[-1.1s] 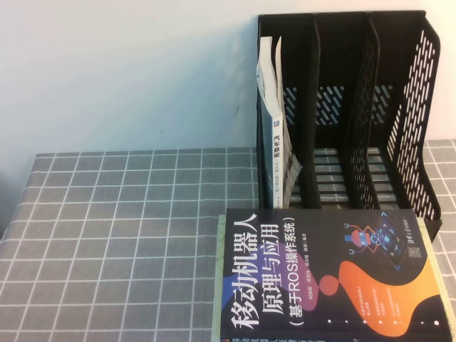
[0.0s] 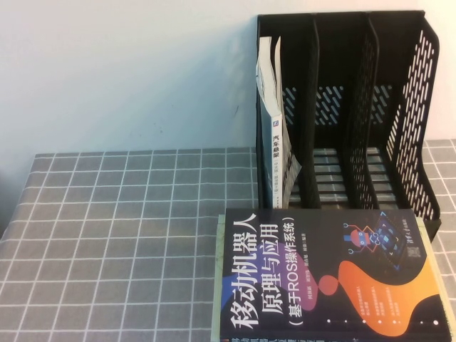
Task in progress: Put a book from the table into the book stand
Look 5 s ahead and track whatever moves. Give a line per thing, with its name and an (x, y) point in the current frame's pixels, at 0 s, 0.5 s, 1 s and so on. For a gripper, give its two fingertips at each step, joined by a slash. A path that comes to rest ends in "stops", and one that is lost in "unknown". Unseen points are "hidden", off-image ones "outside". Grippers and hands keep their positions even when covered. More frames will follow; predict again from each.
dark purple robotics book: (331, 275) (331, 275) (326, 275) (297, 272) (279, 271) (274, 269) (262, 231) (265, 165) (284, 136) (302, 107) (321, 108)
robot's left gripper: outside (108, 285)/(108, 285) (167, 252)/(171, 248) (187, 294)/(205, 266) (207, 288)/(216, 263) (205, 272)/(209, 258) (180, 228)/(181, 223) (224, 21)/(228, 14) outside (268, 52)/(276, 47) (292, 60)/(301, 57)
robot's right gripper: outside outside (441, 273)/(441, 273) (404, 264)/(404, 264) (382, 264)/(382, 264) (381, 264)/(381, 264) (394, 247)/(394, 247) outside outside outside outside

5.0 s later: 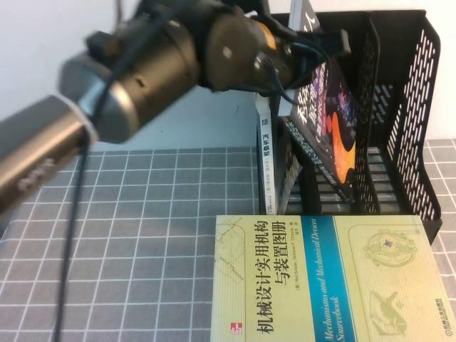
dark purple robotics book: (321, 108) (321, 110) (329, 125) stops
robot's left gripper: (292, 60)/(301, 57) (290, 66)/(303, 61) outside (91, 27)/(92, 27) (0, 164)/(1, 164) (10, 209)/(10, 209) (25, 269)/(25, 269) outside outside stops

